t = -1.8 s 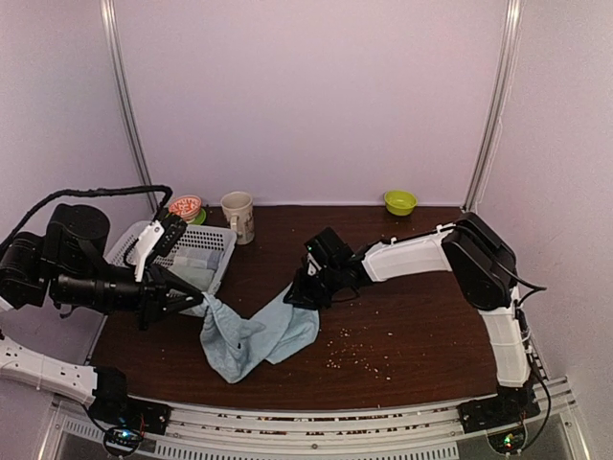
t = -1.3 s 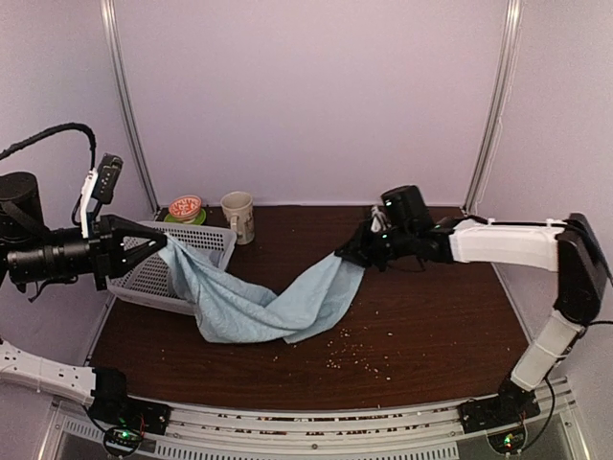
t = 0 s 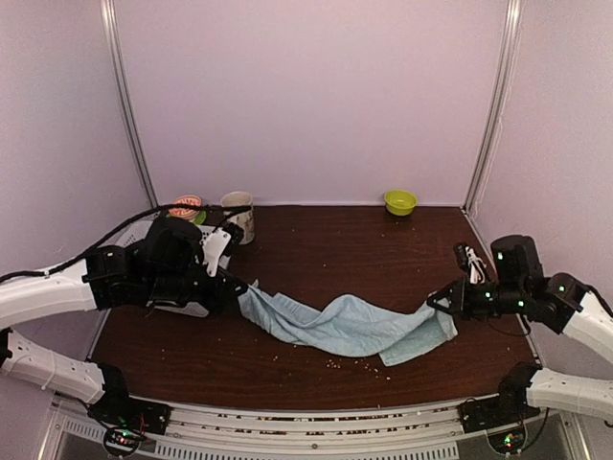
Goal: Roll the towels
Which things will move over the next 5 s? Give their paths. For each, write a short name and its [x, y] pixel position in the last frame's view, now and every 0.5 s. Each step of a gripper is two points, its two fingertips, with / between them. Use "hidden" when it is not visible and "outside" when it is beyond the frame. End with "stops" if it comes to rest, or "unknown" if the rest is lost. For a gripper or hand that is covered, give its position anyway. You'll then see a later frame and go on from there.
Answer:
light blue towel: [348, 326] [349, 234] [358, 308] [358, 310] [358, 310] [358, 310] [358, 310] [358, 310] [363, 307] [340, 249] [332, 262]
robot's left gripper: [245, 285]/[245, 285] [233, 198]/[233, 198] [254, 313]/[254, 313] [255, 305]/[255, 305] [257, 303]/[258, 303] [261, 298]/[261, 298] [265, 296]/[265, 296] [267, 295]/[267, 295] [266, 287]/[266, 287] [201, 167]/[201, 167] [151, 189]/[151, 189]
robot's right gripper: [429, 301]/[429, 301] [443, 227]/[443, 227] [425, 297]/[444, 304] [420, 275]/[439, 281] [418, 257]/[433, 264] [418, 259]/[431, 263] [421, 267]/[429, 269] [422, 266]/[427, 267] [422, 261]/[422, 261] [479, 166]/[480, 166] [513, 193]/[513, 193]

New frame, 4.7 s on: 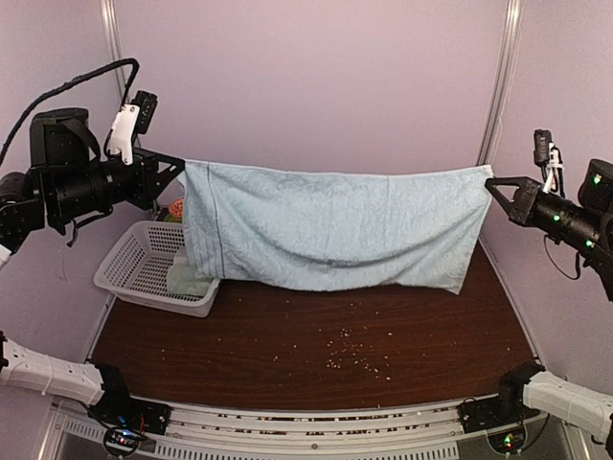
light blue towel: [330, 227] [333, 280] [341, 289] [348, 292] [350, 325] [350, 325] [350, 325] [358, 316] [350, 296] [343, 283] [348, 278]
robot's left gripper: [182, 164]/[182, 164] [141, 192]/[141, 192] [218, 238]/[218, 238] [251, 226]/[251, 226] [260, 311]/[260, 311] [265, 308]/[265, 308] [265, 308]/[265, 308] [262, 305]/[263, 305] [184, 226]/[184, 226] [211, 226]/[211, 226] [243, 237]/[243, 237]
robot's right gripper: [485, 182]/[486, 182] [523, 198]/[523, 198] [468, 245]/[469, 245] [446, 242]/[447, 242] [429, 321]/[430, 321] [425, 315]/[440, 321] [429, 318]/[442, 324] [438, 297]/[439, 297] [492, 224]/[492, 224] [465, 217]/[466, 217] [462, 236]/[462, 237]

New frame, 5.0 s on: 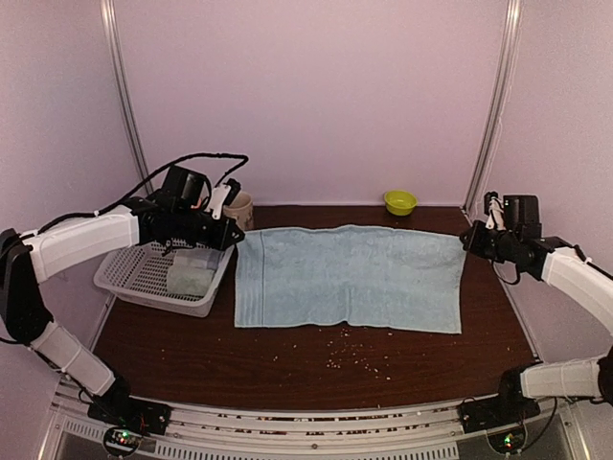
light blue towel: [348, 278] [347, 284] [349, 270] [349, 279] [349, 288] [347, 292] stops
robot's left gripper: [243, 237]/[243, 237] [249, 239]/[249, 239] [244, 225]/[244, 225] [249, 235]/[249, 235] [248, 255]/[248, 255] [245, 268]/[245, 268] [244, 272]/[244, 272] [242, 279]/[243, 279] [240, 287]/[248, 289] [242, 271]/[256, 274] [264, 290]/[277, 293]
robot's right gripper: [462, 236]/[462, 237] [458, 244]/[459, 245] [455, 209]/[456, 209] [452, 228]/[453, 228] [456, 251]/[457, 252] [459, 271]/[460, 271] [459, 282]/[460, 283] [460, 283]/[461, 283] [449, 295]/[466, 301] [455, 275]/[472, 285] [450, 274]/[461, 282]

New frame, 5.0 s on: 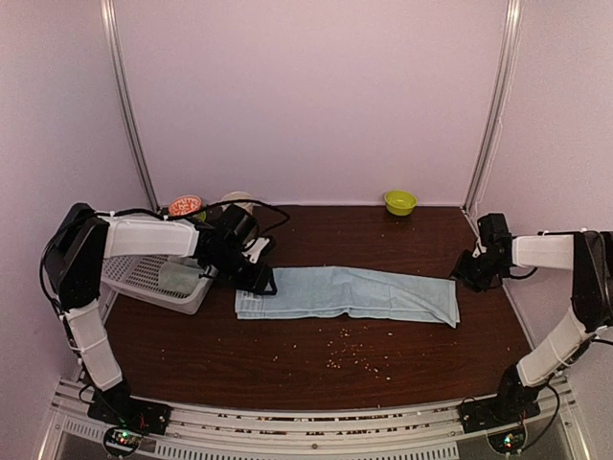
light blue towel: [345, 294] [345, 294] [347, 293] [349, 294] [349, 295] [348, 296] [342, 302] [337, 308] stops
robot's left gripper: [262, 290]/[276, 293] [273, 306]/[274, 307] [270, 311]/[270, 311] [274, 314]/[274, 314] [262, 313]/[279, 318] [278, 281]/[293, 283] [272, 307]/[280, 308] [261, 325]/[275, 329] [269, 297]/[285, 301] [268, 297]/[283, 302] [266, 299]/[281, 304]
robot's right gripper: [451, 274]/[462, 282] [450, 282]/[451, 283] [451, 271]/[452, 272] [454, 266]/[460, 270] [455, 246]/[472, 255] [412, 279]/[427, 285] [418, 286]/[433, 293] [444, 278]/[461, 287] [444, 293]/[460, 302] [445, 298]/[457, 302] [450, 301]/[451, 302]

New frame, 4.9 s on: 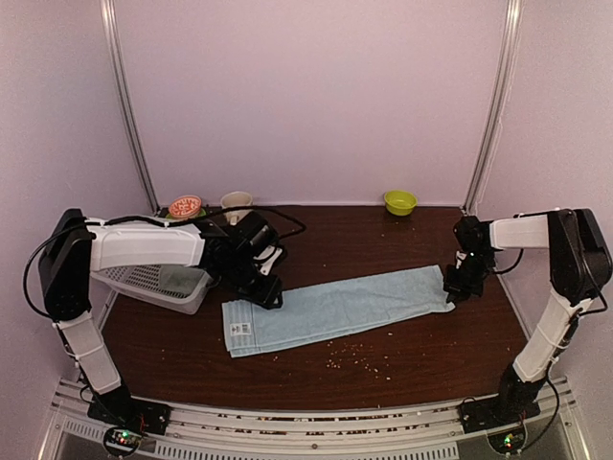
light blue towel: [337, 310] [350, 308] [358, 307] [344, 309] [329, 314] [322, 316] [319, 318] [315, 320] stops
robot's left gripper: [266, 300]/[281, 305] [265, 294]/[279, 300] [263, 295]/[278, 299] [251, 294]/[266, 298] [234, 295]/[250, 297] [230, 300]/[245, 303] [230, 300]/[245, 303] [228, 304]/[244, 306] [229, 307]/[244, 309] [248, 324]/[250, 325] [252, 331]/[252, 331]
robot's right gripper: [450, 301]/[451, 301] [467, 285]/[468, 286] [453, 258]/[454, 258] [384, 275]/[386, 275] [331, 281]/[332, 281] [302, 291]/[304, 291] [288, 297]/[289, 297] [278, 311]/[280, 311] [272, 317]/[274, 317] stops

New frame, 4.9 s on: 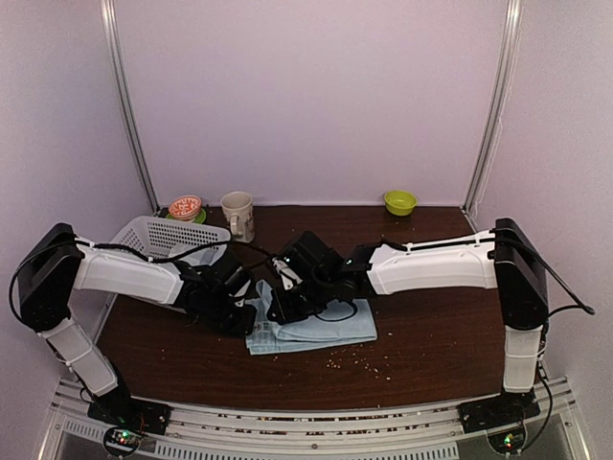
robot's left gripper: [251, 332]/[251, 332] [251, 331]/[251, 331] [227, 322]/[241, 323] [261, 292]/[269, 293] [252, 299]/[252, 299] [252, 301]/[252, 301] [265, 278]/[272, 278] [275, 316]/[275, 316] [274, 323]/[274, 323] [262, 314]/[274, 315] [280, 283]/[291, 284]
robot's right gripper: [270, 317]/[271, 317] [267, 324]/[269, 324] [256, 327]/[275, 323] [336, 286]/[352, 287] [331, 303]/[345, 303] [341, 338]/[355, 337] [342, 276]/[357, 278] [348, 291]/[355, 293] [354, 284]/[362, 287] [365, 273]/[382, 278] [377, 314]/[394, 322]

